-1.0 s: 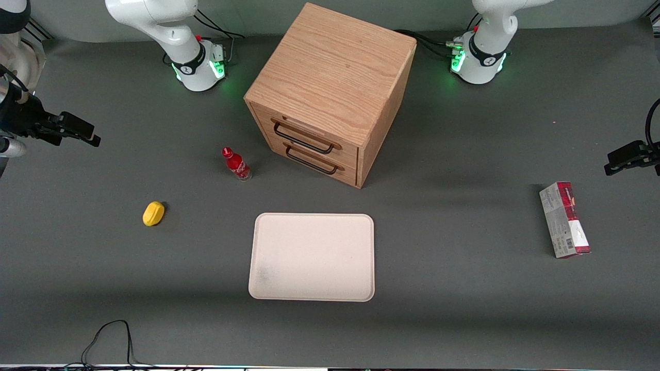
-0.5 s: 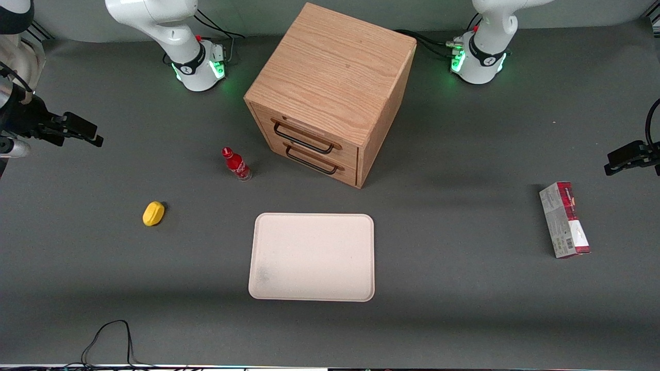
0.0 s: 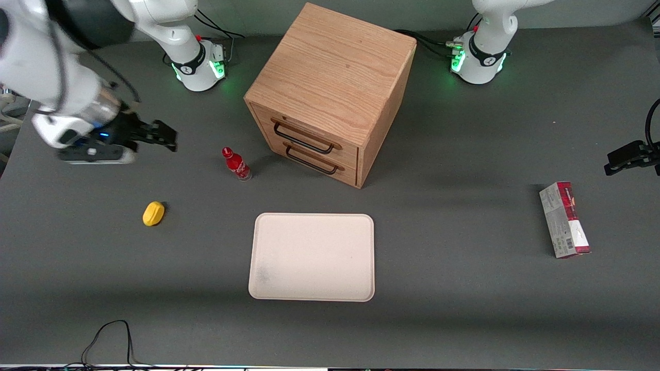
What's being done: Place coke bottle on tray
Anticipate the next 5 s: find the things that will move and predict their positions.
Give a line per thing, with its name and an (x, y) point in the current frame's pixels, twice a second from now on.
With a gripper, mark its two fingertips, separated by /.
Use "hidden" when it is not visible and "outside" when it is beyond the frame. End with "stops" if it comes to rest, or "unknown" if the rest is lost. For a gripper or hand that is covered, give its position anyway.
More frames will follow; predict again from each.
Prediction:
red coke bottle: (236, 164) (236, 164) (236, 164) (236, 164) (234, 166) (221, 171) (191, 185) (193, 229) (226, 262) (250, 281) (257, 281)
gripper: (139, 149)/(175, 149) (191, 160)/(222, 159) (209, 160)/(237, 157) (214, 158)/(240, 155) (224, 158)/(233, 157) (208, 163)/(219, 163) (167, 171)/(180, 171) (164, 226)/(177, 226) (213, 271)/(226, 270) (236, 277)/(248, 275) (241, 277)/(255, 276)

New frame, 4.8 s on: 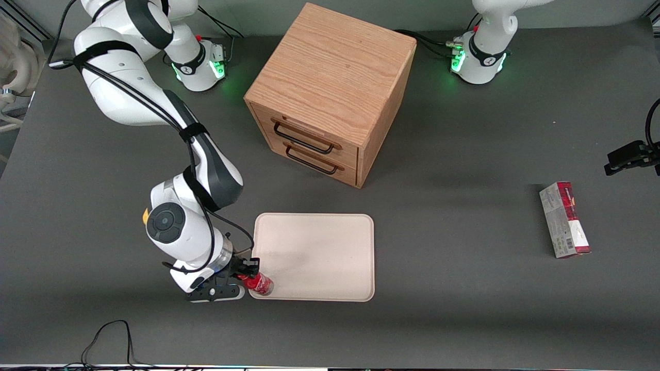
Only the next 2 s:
gripper: (242, 277)/(253, 276) (234, 280)/(262, 278) (206, 267)/(241, 263) (127, 212)/(165, 206) (73, 158)/(110, 157)

